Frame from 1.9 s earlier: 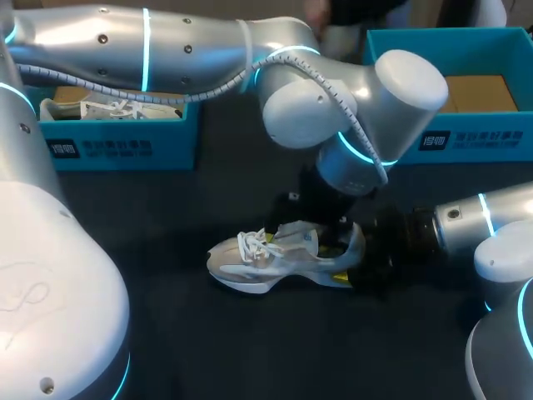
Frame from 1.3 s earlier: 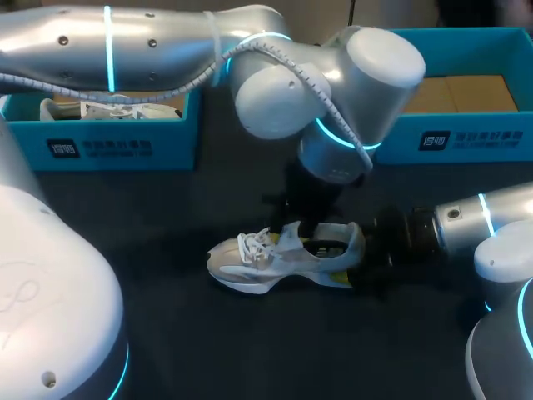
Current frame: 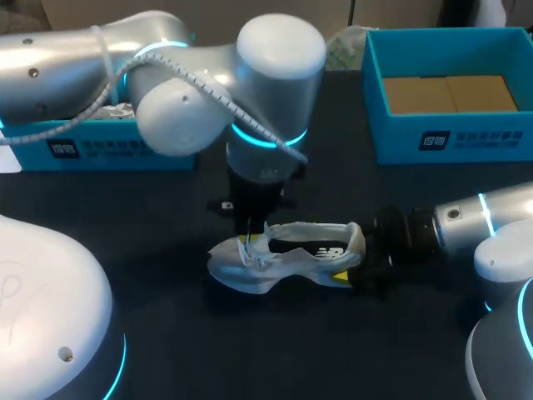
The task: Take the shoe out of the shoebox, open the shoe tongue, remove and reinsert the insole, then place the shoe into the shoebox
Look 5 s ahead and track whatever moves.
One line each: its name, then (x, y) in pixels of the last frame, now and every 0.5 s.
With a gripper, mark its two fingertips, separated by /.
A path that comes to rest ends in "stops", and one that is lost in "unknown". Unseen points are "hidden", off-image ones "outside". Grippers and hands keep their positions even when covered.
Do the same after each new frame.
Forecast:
robot's left gripper: (245, 240)/(247, 240) (231, 253)/(233, 253) (212, 258)/(240, 255) (201, 247)/(247, 247) (209, 224)/(256, 236) (237, 187)/(274, 214) (265, 167)/(284, 204) (308, 184)/(310, 195) (313, 221)/(313, 221) (322, 236)/(322, 237) (323, 242)/(323, 243)

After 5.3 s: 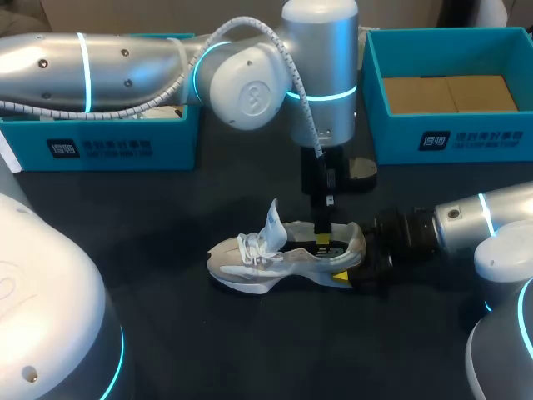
blue and black insole: (293, 258) (293, 258) (293, 258) (293, 258) (293, 258) (293, 258) (293, 258) (293, 255) (293, 250) (294, 245) (303, 242)
robot's left gripper: (323, 242)/(323, 243) (319, 245)/(319, 246) (314, 260)/(314, 260) (310, 265)/(310, 265) (310, 259)/(308, 268) (312, 256)/(309, 269) (310, 260)/(310, 261) (306, 252)/(306, 253) (301, 245)/(301, 246) (299, 235)/(298, 236) (316, 230)/(315, 231)

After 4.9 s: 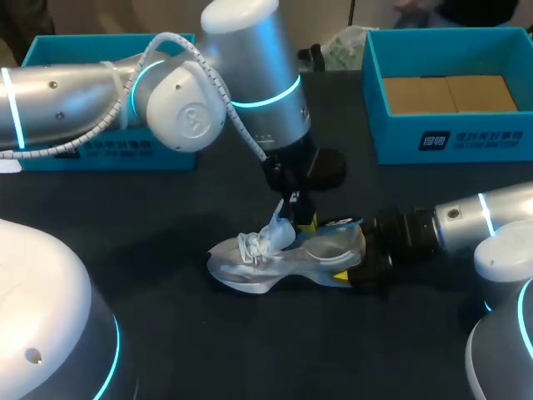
blue and black insole: (300, 242) (315, 238) stops
robot's left gripper: (311, 230)/(311, 231) (332, 225)/(332, 226) (335, 220)/(332, 230) (336, 207)/(331, 246) (338, 208)/(337, 253) (335, 202)/(340, 247) (329, 205)/(340, 251) (333, 208)/(345, 249) (332, 217)/(344, 248) (330, 212)/(342, 239) (332, 218)/(342, 239)

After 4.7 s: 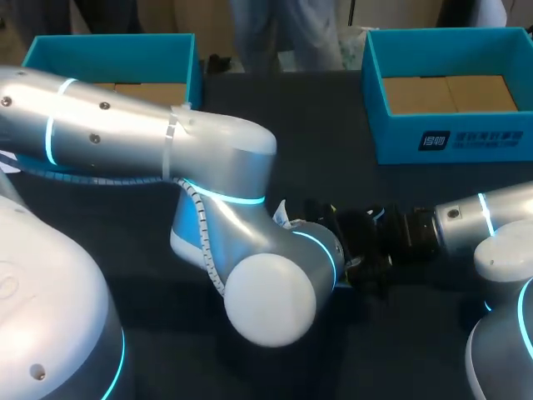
blue and black insole: (316, 238) (316, 238) (334, 226) (351, 213) (359, 180) (356, 136) (357, 108) (358, 102) (360, 100) (360, 93) (352, 89)
robot's left gripper: (332, 213)/(343, 240) (331, 221)/(338, 235) (342, 228)/(344, 231) (365, 200)/(367, 203) (379, 163)/(380, 166) (379, 117)/(381, 119) (376, 86)/(378, 87) (377, 84)/(379, 86) (377, 85)/(378, 86) (380, 67)/(381, 68) (368, 43)/(369, 42)

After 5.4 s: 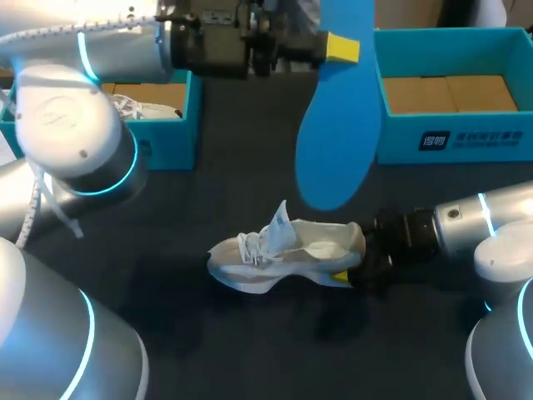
blue and black insole: (341, 96) (325, 119) (316, 134) stops
robot's left gripper: (357, 55)/(357, 53) (340, 77)/(341, 75) (332, 87)/(332, 85) stops
robot's right gripper: (331, 277)/(330, 245) (331, 277)/(330, 245) (331, 277)/(330, 245) (331, 277)/(330, 245) (333, 279)/(331, 243) (341, 276)/(341, 239) (358, 267)/(356, 228) (358, 255)/(356, 215) (349, 249)/(347, 207) (342, 247)/(340, 206) (337, 249)/(335, 210)

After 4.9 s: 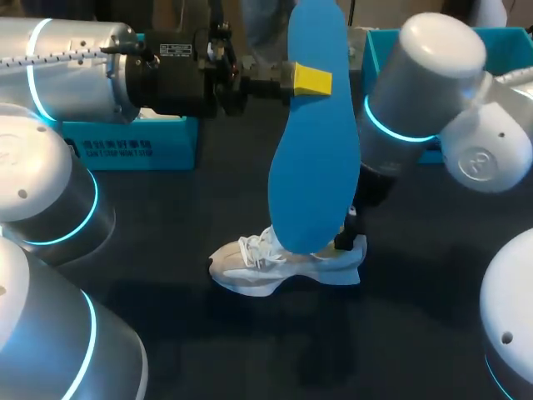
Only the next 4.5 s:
white and beige sneaker: (288, 259) (288, 259) (288, 259) (288, 259) (288, 259) (290, 257) (289, 239) (290, 231) (292, 225) (294, 223)
robot's right gripper: (336, 250)/(334, 210) (335, 250)/(333, 211) (328, 243)/(327, 204) (316, 241)/(310, 206) (306, 249)/(304, 224) (309, 240)/(309, 239) (314, 229)/(314, 228) (318, 231)/(319, 230) (314, 235)/(315, 235) (323, 240)/(325, 240)

